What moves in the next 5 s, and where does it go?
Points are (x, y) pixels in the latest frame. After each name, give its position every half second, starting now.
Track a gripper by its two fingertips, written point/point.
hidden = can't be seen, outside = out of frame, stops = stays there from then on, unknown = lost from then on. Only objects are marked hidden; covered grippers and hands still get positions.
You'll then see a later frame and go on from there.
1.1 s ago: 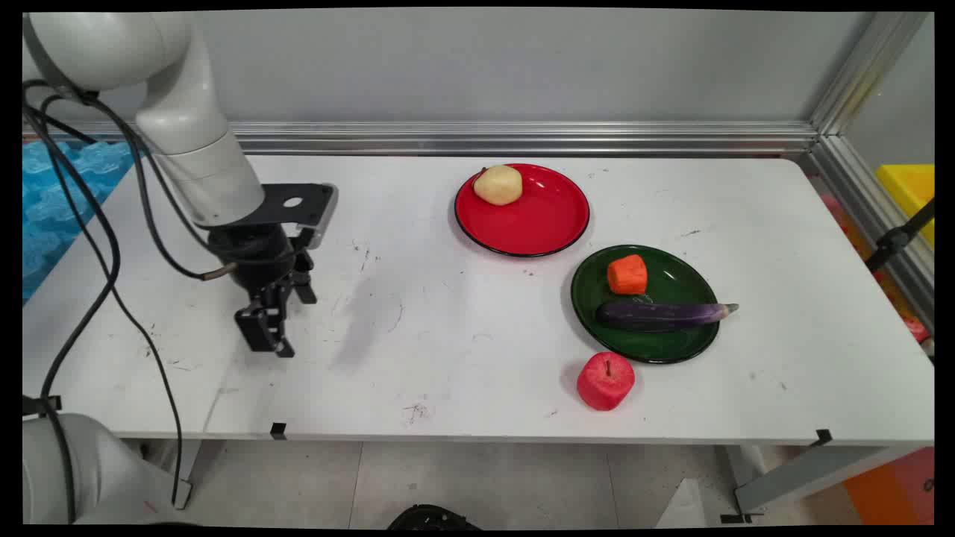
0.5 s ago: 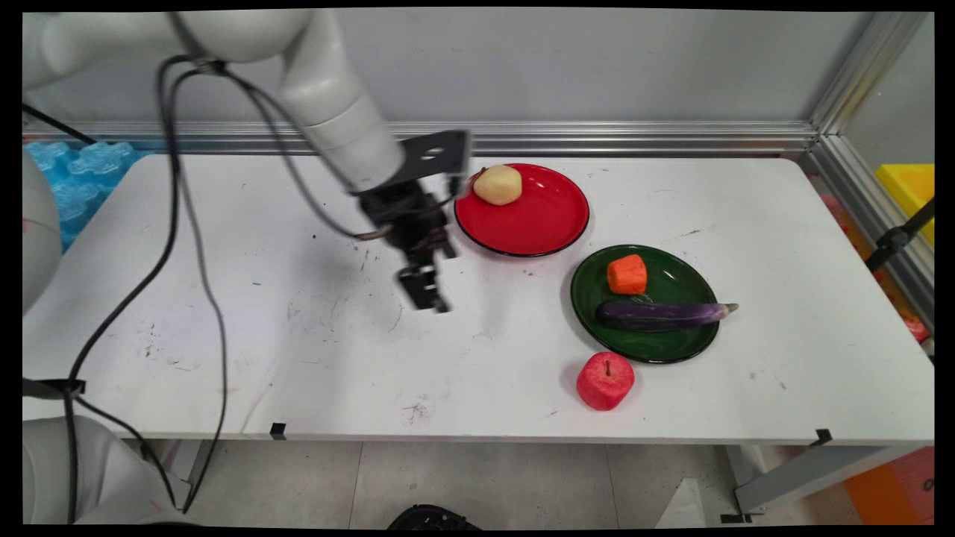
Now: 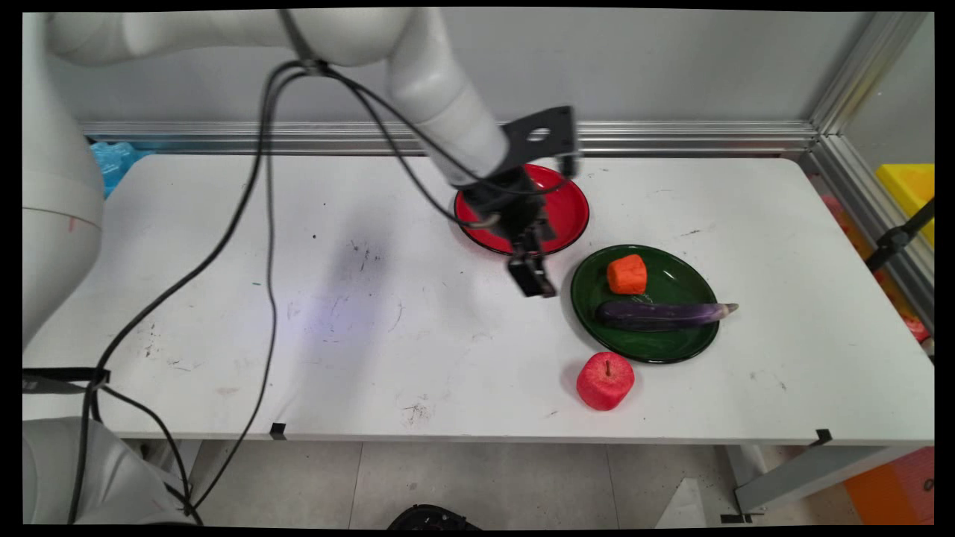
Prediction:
purple eggplant: (662, 315) (662, 315) (662, 315) (662, 315) (662, 313) (672, 292) (654, 250) (608, 200) (566, 180) (535, 188) (520, 200)
robot gripper: (548, 294)/(549, 239) (623, 311)/(618, 256) (654, 327)/(646, 273) (657, 335)/(650, 284) (657, 329)/(651, 295) (665, 303)/(660, 280) (648, 260)/(644, 238) (603, 209)/(600, 189) (561, 188)/(558, 169) (529, 196)/(528, 176) (514, 207)/(512, 188)

